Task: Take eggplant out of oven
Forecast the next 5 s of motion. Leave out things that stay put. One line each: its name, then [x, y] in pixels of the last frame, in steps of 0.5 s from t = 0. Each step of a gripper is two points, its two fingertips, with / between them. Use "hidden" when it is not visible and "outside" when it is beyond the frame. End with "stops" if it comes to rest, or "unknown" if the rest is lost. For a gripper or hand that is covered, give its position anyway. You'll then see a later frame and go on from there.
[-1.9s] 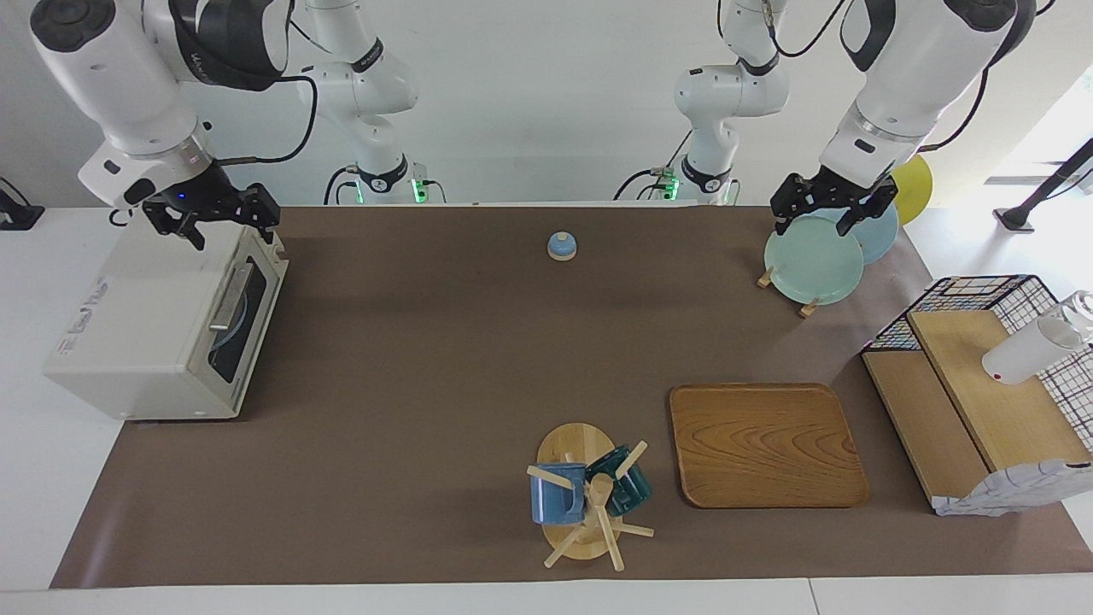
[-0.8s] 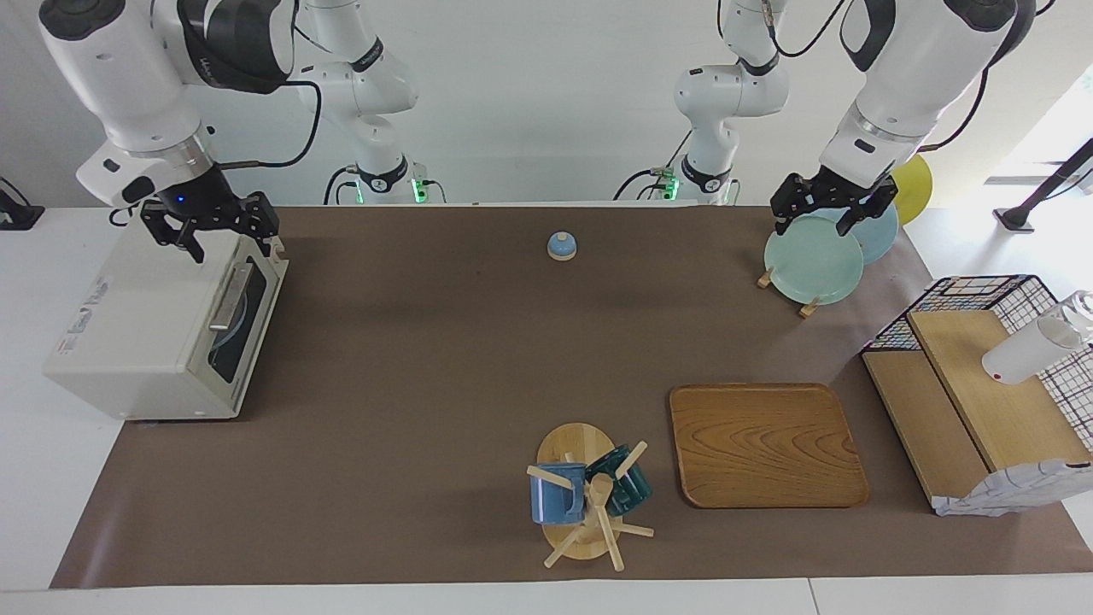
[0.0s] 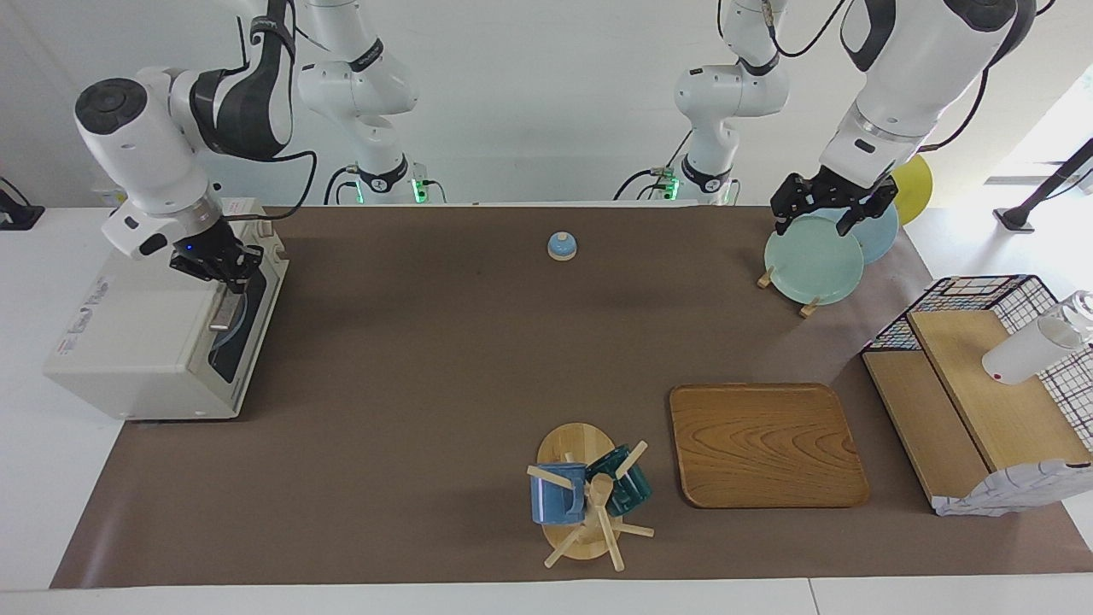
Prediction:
oven door with glass window: [244, 323] [244, 323] [244, 323] [263, 329] [284, 337] [295, 343] stops
light blue plate: [237, 318] [237, 318] [237, 318] [237, 318] [237, 318] [238, 319] [240, 319] [243, 319] [244, 319] [251, 320] [291, 323]
dark purple eggplant: hidden hidden hidden hidden [229, 314] [232, 315] [235, 316] [236, 316] [236, 318] [240, 318] [280, 321]
robot's right gripper: [237, 289]/[238, 289] [237, 291]/[238, 291] [238, 292]/[238, 292] [278, 307]/[279, 307] [330, 338]/[331, 338] [346, 358]/[347, 358] [367, 360]/[373, 360] [313, 329]/[336, 329] [298, 321]/[320, 322] [289, 316]/[312, 316] [288, 315]/[309, 315]

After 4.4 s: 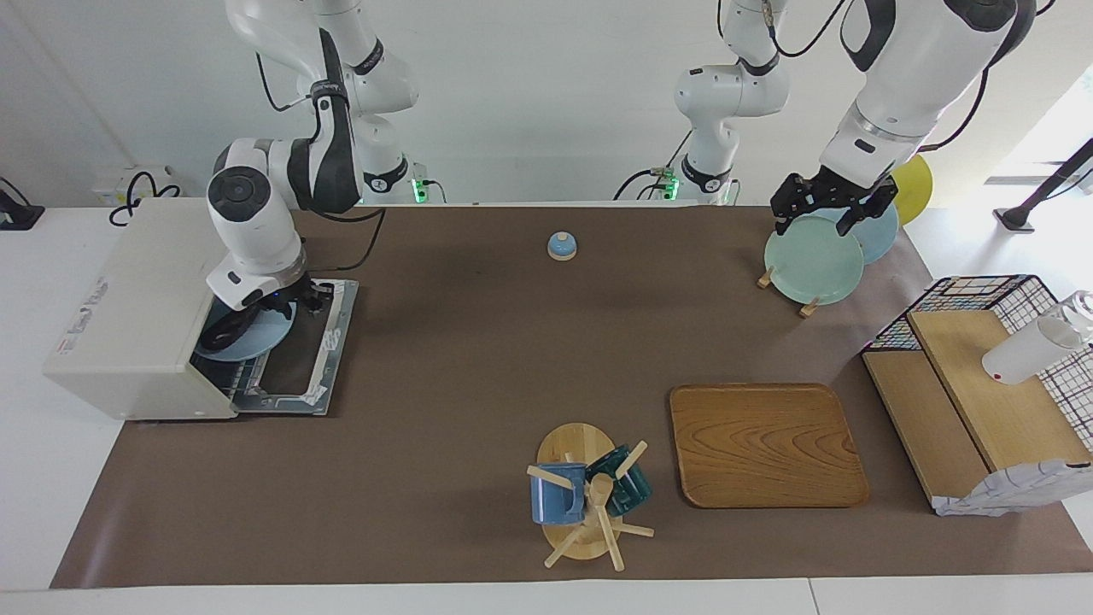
light blue plate: [246, 319] [287, 323] [328, 326] [369, 330] [490, 326] [555, 329] [565, 336] stops
dark purple eggplant: [236, 318] [275, 321] [315, 323] [355, 326] [474, 321] [536, 323] [557, 332] [565, 337] stops
robot's left gripper: [783, 230]/[840, 230] [783, 230]/[840, 230] [783, 230]/[840, 230] [783, 230]/[840, 230] [783, 230]/[840, 229] [783, 230]/[840, 229] [784, 230]/[841, 229] [776, 242]/[833, 242] [663, 274]/[715, 283] [570, 321]/[615, 332] [548, 338]/[592, 349]
robot's right gripper: [289, 316]/[312, 316] [288, 315]/[310, 315] [296, 313]/[297, 313] [416, 311]/[417, 311] [556, 309]/[557, 309] [600, 317]/[601, 317] [600, 326]/[620, 324] [537, 317]/[539, 317] [399, 335]/[400, 335] [364, 344]/[365, 344] [349, 345]/[349, 345]

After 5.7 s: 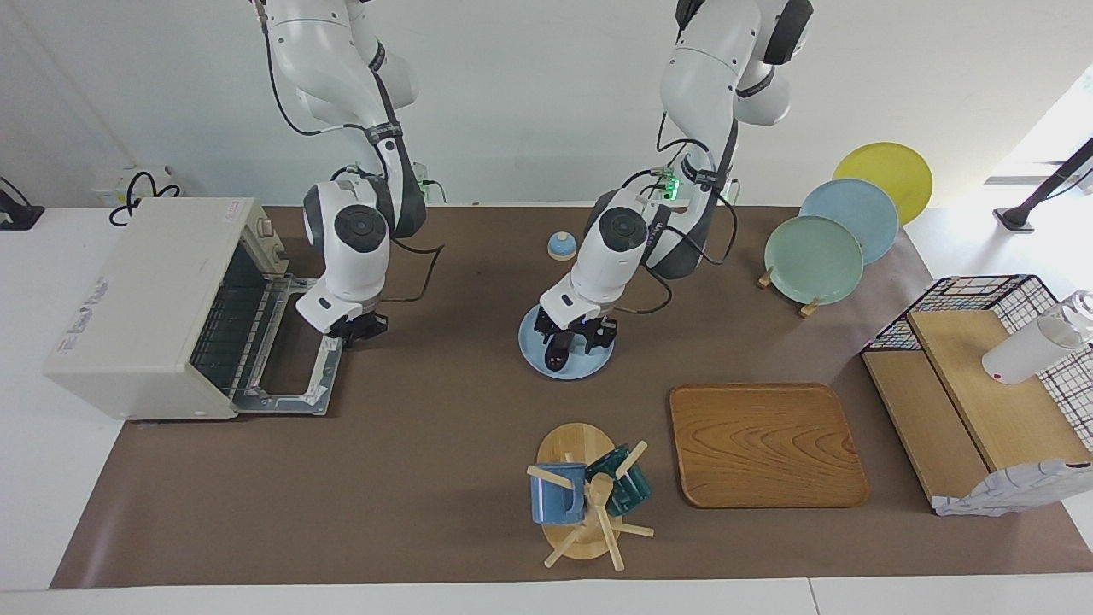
oven door with glass window: [297, 345] [297, 345] [268, 329] [244, 323] stops
dark purple eggplant: [565, 337] [568, 340] [671, 337] [759, 390] [779, 429] [784, 439] stops
robot's left gripper: [546, 345]/[584, 353] [557, 348]/[575, 351] [653, 343]/[672, 344] [767, 397]/[786, 395] [769, 450]/[788, 447] [771, 443]/[811, 438] [829, 360]/[883, 352] [825, 240]/[881, 232] [813, 241]/[868, 234] stops
robot's right gripper: [347, 346]/[347, 346] [346, 348]/[347, 348] [306, 316]/[307, 316] [233, 284]/[234, 284] [268, 252]/[275, 251] [257, 255]/[313, 249] [245, 251]/[306, 246] [223, 246]/[285, 243] stops

